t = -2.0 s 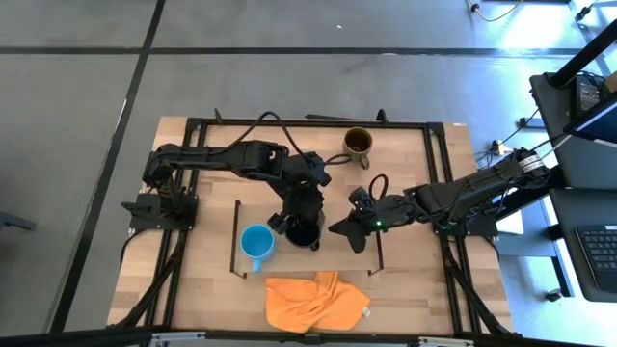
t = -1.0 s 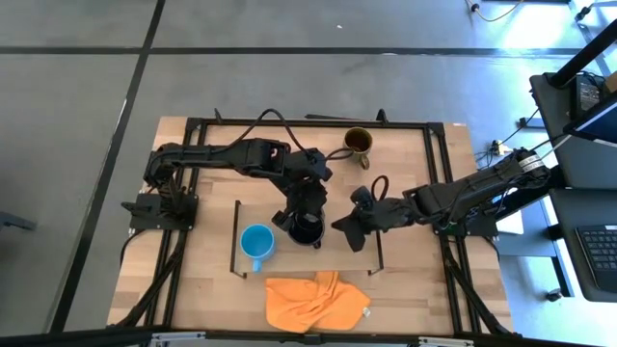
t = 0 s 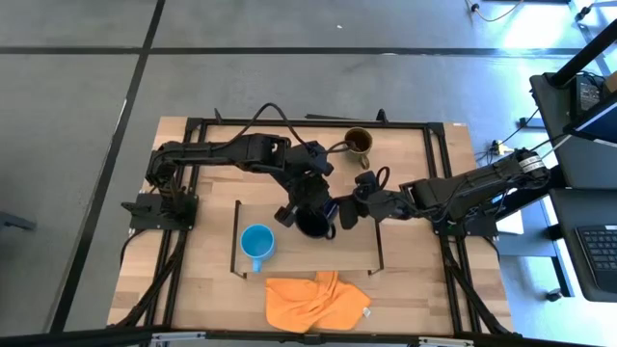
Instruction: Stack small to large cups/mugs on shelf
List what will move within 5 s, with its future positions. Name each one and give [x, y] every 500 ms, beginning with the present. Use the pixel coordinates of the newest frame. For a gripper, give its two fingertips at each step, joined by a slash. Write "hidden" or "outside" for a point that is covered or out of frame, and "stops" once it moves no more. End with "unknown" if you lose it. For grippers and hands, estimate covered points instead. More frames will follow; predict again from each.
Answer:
black mug: [315, 221] [315, 224] [309, 232] [305, 237] [302, 239] [303, 240] [305, 241] [305, 241] [308, 241] stops
robot's left gripper: [323, 211]/[323, 211] [322, 215]/[322, 215] [317, 220]/[317, 221] [317, 222]/[317, 222] [321, 222]/[320, 222] [314, 215]/[314, 215] [307, 209]/[307, 209] [293, 217]/[293, 217] [302, 222]/[302, 222] [320, 219]/[320, 219] [301, 214]/[301, 214]
robot's right gripper: [334, 201]/[334, 201] [335, 196]/[335, 196] [323, 200]/[323, 200] [312, 213]/[312, 213] [314, 216]/[314, 216] [320, 212]/[321, 212] [327, 224]/[327, 224] [329, 214]/[329, 214] [330, 217]/[330, 217] [331, 230]/[331, 230] [336, 231]/[336, 231]

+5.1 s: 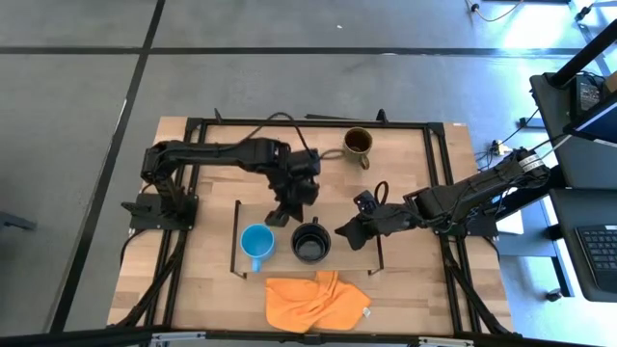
robot's left gripper: [302, 220]/[302, 221] [311, 223]/[311, 223] [318, 219]/[318, 219] [314, 190]/[314, 190] [290, 204]/[290, 205] [294, 226]/[294, 226] [316, 227]/[316, 227] [328, 217]/[328, 217] [309, 195]/[308, 198] [298, 210]/[297, 215] [312, 242]/[312, 242]
robot's right gripper: [336, 232]/[336, 232] [328, 239]/[328, 239] [323, 234]/[323, 234] [329, 226]/[329, 225] [345, 200]/[346, 200] [345, 202]/[345, 201] [345, 205]/[346, 205] [346, 205]/[346, 205] [344, 208]/[346, 207] [337, 213]/[339, 210] [332, 205]/[332, 205]

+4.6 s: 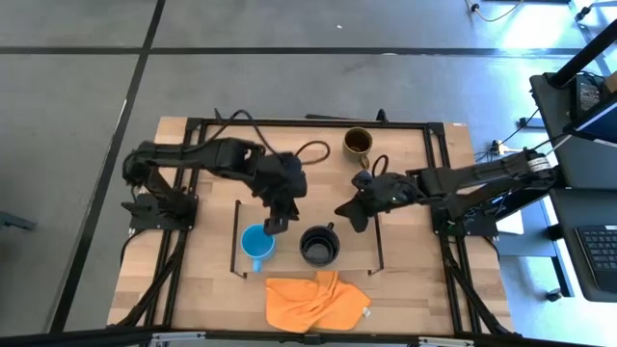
black mug: [319, 245] [319, 245] [319, 245] [319, 245] [319, 245] [326, 242] [325, 240] [319, 243] [316, 232] stops
robot's left gripper: [298, 214]/[298, 218] [310, 255]/[310, 255] [312, 290]/[312, 290] [320, 275]/[320, 275] [312, 270]/[312, 270] [313, 259]/[313, 260] [313, 243]/[313, 243] [316, 228]/[316, 228] [320, 215]/[320, 215] [322, 223]/[323, 224] [318, 221]/[318, 221]
robot's right gripper: [335, 212]/[336, 211] [329, 206]/[329, 205] [318, 214]/[318, 214] [325, 223]/[325, 222] [330, 232]/[330, 232] [344, 236]/[344, 235] [348, 242]/[348, 241] [339, 242]/[339, 241] stops

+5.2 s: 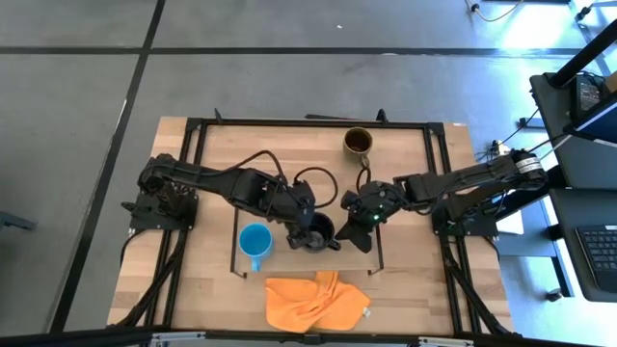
black mug: [316, 232] [311, 237] [308, 238] stops
robot's left gripper: [304, 215]/[304, 215] [307, 214]/[307, 214] [309, 213]/[309, 213] [311, 213]/[311, 213] [305, 216]/[305, 216] [284, 217]/[284, 217] [283, 222]/[283, 222] [297, 218]/[297, 218] [290, 218]/[290, 218] [300, 216]/[300, 216] [304, 206]/[304, 206]
robot's right gripper: [336, 240]/[336, 240] [327, 249]/[327, 249] [320, 258]/[320, 258] [315, 261]/[315, 260] [311, 258]/[311, 258] [314, 225]/[314, 224] [335, 227]/[335, 227] [333, 234]/[334, 234] [336, 240]/[336, 239] [324, 244]/[324, 244] [329, 231]/[329, 231]

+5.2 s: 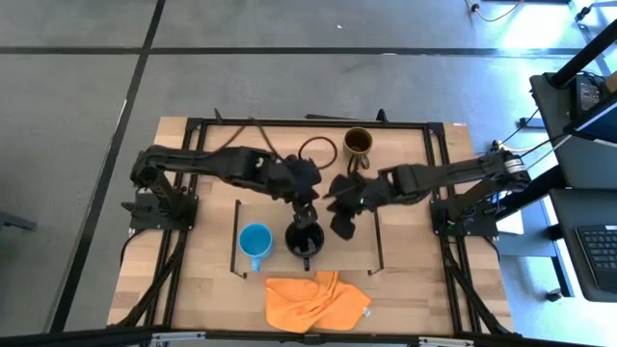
robot's left gripper: [317, 197]/[317, 197] [301, 173]/[303, 180] [303, 147]/[303, 153] [291, 114]/[293, 117] [285, 122]/[287, 125] [289, 123]/[291, 126] [290, 125]/[291, 128] [290, 125]/[291, 128] [286, 119]/[287, 123] [285, 121]/[286, 125] [275, 120]/[277, 124]
robot's right gripper: [327, 210]/[328, 209] [342, 164]/[350, 154] [364, 129]/[376, 126] [364, 135]/[375, 131] [363, 139]/[374, 135] [367, 139]/[372, 137] [369, 137]/[372, 136] [368, 138]/[371, 137] [365, 143]/[367, 142] [364, 141]/[366, 141] [365, 131]/[367, 130]

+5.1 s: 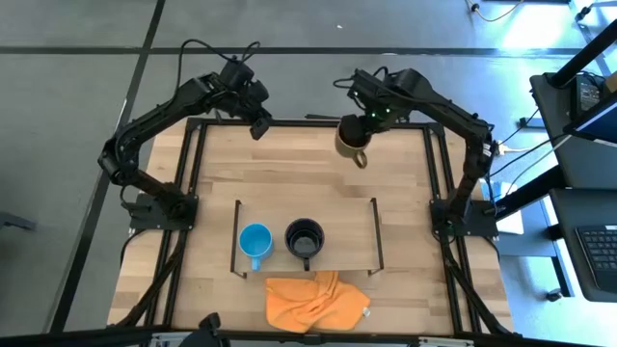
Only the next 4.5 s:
olive-brown mug: [352, 141] [345, 161] [337, 182] [333, 202] [339, 214] [341, 218] [350, 227] [358, 233] [357, 237] [356, 241]
robot's left gripper: [272, 118]/[274, 122] [262, 120]/[264, 125] [256, 133]/[258, 137] [256, 139]/[258, 143] [253, 147]/[254, 152] [252, 143]/[254, 148] stops
robot's right gripper: [364, 134]/[367, 133] [348, 164]/[351, 163] [347, 186]/[350, 186] [350, 187]/[353, 186] [355, 206]/[358, 205] [356, 209]/[359, 209] [367, 218]/[370, 217] [375, 225]/[378, 224] [377, 234]/[380, 234] [369, 234]/[374, 234]

